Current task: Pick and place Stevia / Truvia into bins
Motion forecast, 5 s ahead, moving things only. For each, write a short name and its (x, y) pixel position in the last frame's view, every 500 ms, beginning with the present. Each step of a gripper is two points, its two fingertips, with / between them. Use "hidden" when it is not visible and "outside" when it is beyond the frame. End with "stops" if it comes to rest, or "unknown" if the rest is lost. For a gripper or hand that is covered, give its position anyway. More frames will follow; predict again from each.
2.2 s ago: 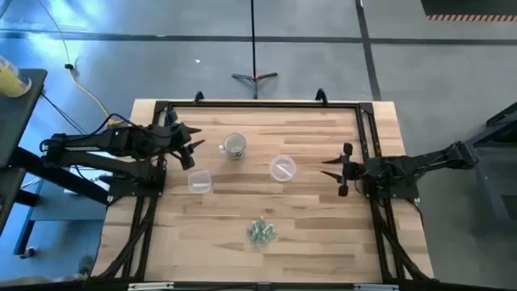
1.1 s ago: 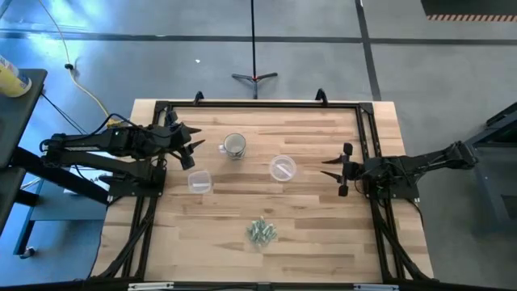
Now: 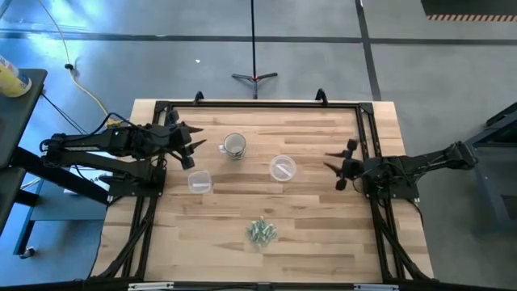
round clear plastic container: (283, 168) (283, 168) (283, 168) (283, 168) (283, 168) (283, 168) (283, 168) (283, 168) (283, 168) (280, 173) (273, 178)
robot's left gripper: (204, 129)/(207, 141) (212, 139)/(216, 145) (215, 132)/(221, 139) (219, 139)/(224, 145) (221, 145)/(224, 150) (221, 147)/(225, 152) (230, 151)/(233, 155) (235, 162)/(238, 168) (236, 168)/(240, 174) (236, 167)/(240, 173) (232, 174)/(235, 180)
robot's right gripper: (324, 161)/(326, 154) (326, 155)/(329, 148) (322, 160)/(324, 153) (321, 162)/(323, 155) (362, 123)/(361, 118) (373, 124)/(369, 119) (334, 139)/(332, 135) (313, 147)/(317, 143) (303, 144)/(303, 144) (289, 157)/(289, 157) (277, 166)/(277, 166)

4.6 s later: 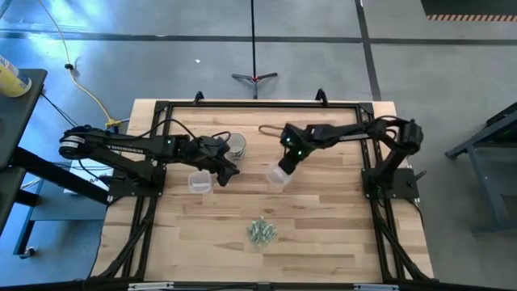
round clear plastic container: (279, 174) (272, 179) stops
robot's left gripper: (236, 167)/(240, 173) (232, 176)/(235, 183) (239, 198)/(239, 207) (247, 217)/(244, 227) (256, 216)/(252, 224) (260, 222)/(255, 230) (260, 225)/(255, 232) (250, 223)/(248, 234) (253, 227)/(254, 239) (254, 226)/(256, 235) (245, 216)/(245, 218)
robot's right gripper: (285, 163)/(285, 163) (284, 167)/(284, 167) (294, 200)/(291, 192) (291, 221)/(289, 207) (292, 226)/(294, 212) (295, 225)/(296, 211) (296, 222)/(297, 209) (295, 220)/(296, 206) (295, 216)/(297, 203) stops

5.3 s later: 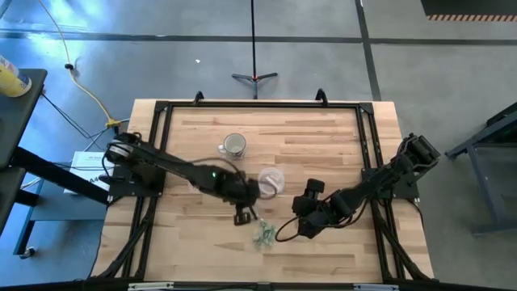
robot's left gripper: (253, 201)/(253, 202) (271, 169)/(271, 171) (270, 171)/(272, 181) (247, 214)/(245, 222) (228, 229)/(228, 237) (226, 228)/(226, 236) (226, 225)/(227, 234) (226, 224)/(227, 232) stops
robot's right gripper: (296, 211)/(299, 198) (299, 208)/(301, 195) (300, 206)/(302, 194) (291, 213)/(293, 199) (277, 233)/(275, 220) (275, 234)/(274, 222) (272, 234)/(271, 222) (272, 228)/(272, 221) (271, 232)/(268, 223) (270, 234)/(265, 223) (269, 230)/(266, 225)

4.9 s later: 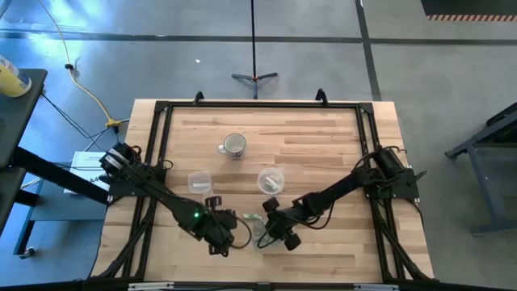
robot's left gripper: (226, 221)/(226, 230) (226, 220)/(227, 228) (231, 216)/(232, 224) (231, 217)/(233, 225) (239, 211)/(240, 219) (252, 216)/(249, 224) (249, 210)/(249, 219) (248, 214)/(248, 226) (251, 214)/(251, 223) (253, 213)/(253, 214) (271, 186)/(271, 188)
robot's right gripper: (270, 233)/(266, 225) (268, 224)/(267, 223) (283, 192)/(283, 192) (273, 181)/(274, 177) (286, 202)/(287, 187) (308, 214)/(312, 200) (314, 216)/(319, 203) (312, 215)/(317, 201) (311, 213)/(316, 200) (310, 211)/(315, 198) (308, 209)/(314, 195)

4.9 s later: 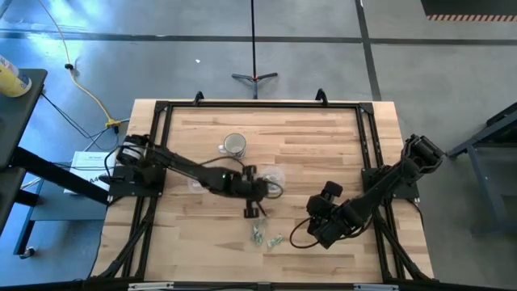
green sweetener packet: (275, 241) (275, 241) (275, 241) (275, 241) (275, 241) (275, 241) hidden hidden hidden hidden (271, 180)
robot's left gripper: (264, 192)/(264, 193) (275, 172)/(275, 174) (270, 176)/(271, 189) (253, 210)/(252, 221) (243, 216)/(243, 229) (243, 215)/(243, 226) (242, 213)/(242, 223) (245, 208)/(245, 219) (241, 203)/(242, 213) (238, 199)/(240, 209) (244, 196)/(246, 206)
robot's right gripper: (309, 209)/(314, 196) (307, 207)/(313, 194) (307, 207)/(312, 193) (286, 235)/(283, 220) (278, 246)/(274, 232) (278, 247)/(274, 233) (276, 238)/(275, 233) (282, 215)/(282, 215) (276, 180)/(276, 180) (271, 179)/(272, 173) (284, 189)/(285, 176)

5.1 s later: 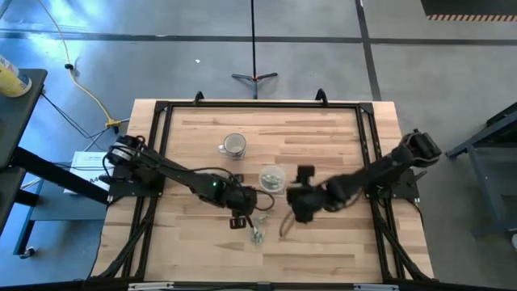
green sweetener packet: (261, 220) (261, 220) (261, 220) hidden hidden hidden hidden hidden hidden (298, 168) (298, 168)
robot's left gripper: (248, 198)/(249, 208) (262, 209)/(261, 219) (266, 210)/(265, 222) (266, 210)/(267, 225) (266, 211)/(266, 222) (266, 212)/(266, 220) (262, 214)/(262, 216) (274, 184)/(274, 186) (276, 171)/(275, 181) (275, 169)/(275, 178) (260, 193)/(261, 202)
robot's right gripper: (291, 197)/(291, 183) (304, 217)/(307, 203) (304, 222)/(308, 207) (302, 216)/(306, 201) (304, 216)/(307, 200) (304, 215)/(308, 200) (305, 215)/(308, 199) (305, 213)/(309, 198) (307, 212)/(312, 197) (318, 206)/(323, 192) (310, 187)/(308, 173)

